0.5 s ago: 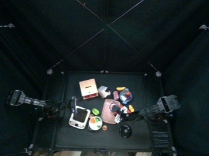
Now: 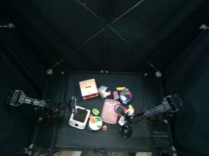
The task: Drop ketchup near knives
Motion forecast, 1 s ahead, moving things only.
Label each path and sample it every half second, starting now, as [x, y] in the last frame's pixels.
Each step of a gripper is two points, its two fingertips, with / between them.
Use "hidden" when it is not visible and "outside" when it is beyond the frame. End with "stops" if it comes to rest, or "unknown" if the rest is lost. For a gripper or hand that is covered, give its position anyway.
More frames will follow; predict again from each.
red ketchup bottle: [121, 115] [126, 120] [126, 120]
robot's right gripper: [118, 118]/[121, 114] [125, 123]/[128, 119] [125, 123]/[129, 118]

